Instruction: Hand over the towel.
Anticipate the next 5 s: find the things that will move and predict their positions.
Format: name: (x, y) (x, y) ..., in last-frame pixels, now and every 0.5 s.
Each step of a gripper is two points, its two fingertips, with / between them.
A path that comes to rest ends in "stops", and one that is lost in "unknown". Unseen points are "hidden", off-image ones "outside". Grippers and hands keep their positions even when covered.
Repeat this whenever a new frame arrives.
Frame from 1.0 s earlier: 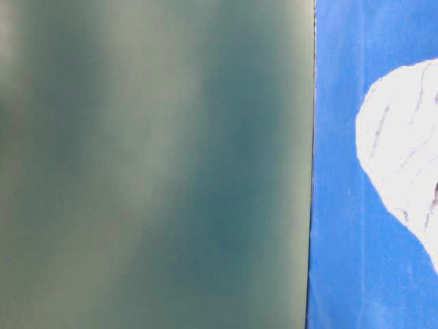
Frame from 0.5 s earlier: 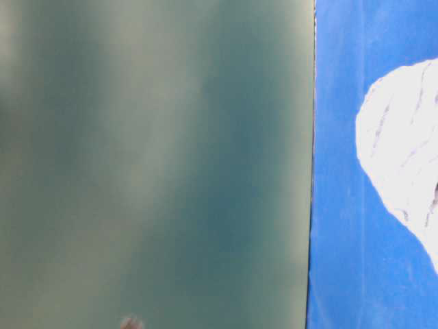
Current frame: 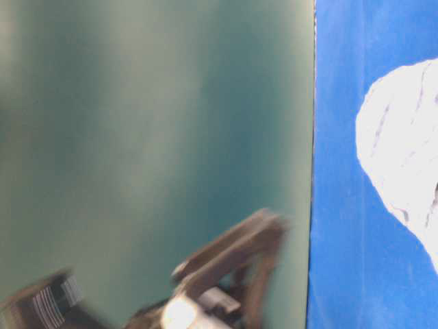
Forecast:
white towel with blue stripes: (411, 147) (411, 147) (405, 151) (349, 164) (224, 178) (200, 191) (192, 209) (178, 267) (185, 259) (188, 251) (190, 231)
left gripper: (285, 221)/(267, 212) (396, 200)/(375, 193) (413, 179)/(392, 177) (265, 182)/(258, 176) (43, 223)/(31, 214) (18, 233)/(9, 226) (9, 239)/(1, 232) (9, 241)/(1, 234) (9, 241)/(1, 234) (16, 240)/(1, 233) (14, 237)/(0, 230)
right gripper: outside outside outside outside outside (93, 40)/(105, 36) (116, 138)/(129, 131) (137, 250)/(146, 237) (145, 249)/(148, 242) (155, 244)/(157, 238) (149, 220)/(151, 215)

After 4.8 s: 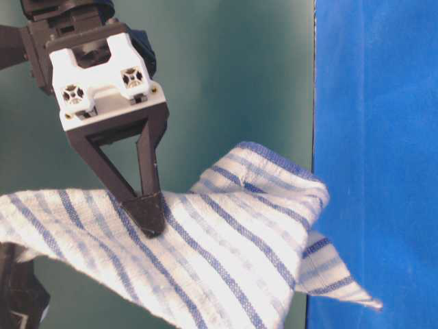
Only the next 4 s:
white towel with blue stripes: (190, 243) (189, 217) (214, 192) (335, 175) (419, 162) (420, 166) (419, 164) (417, 158) (415, 152)
right gripper: (153, 235)/(155, 230) (144, 204)/(146, 198) (168, 177)/(170, 171) (317, 165)/(320, 160) (416, 152)/(418, 147) (423, 161)/(420, 155) (349, 145)/(347, 138) (223, 112)/(227, 106) (96, 79)/(107, 74)

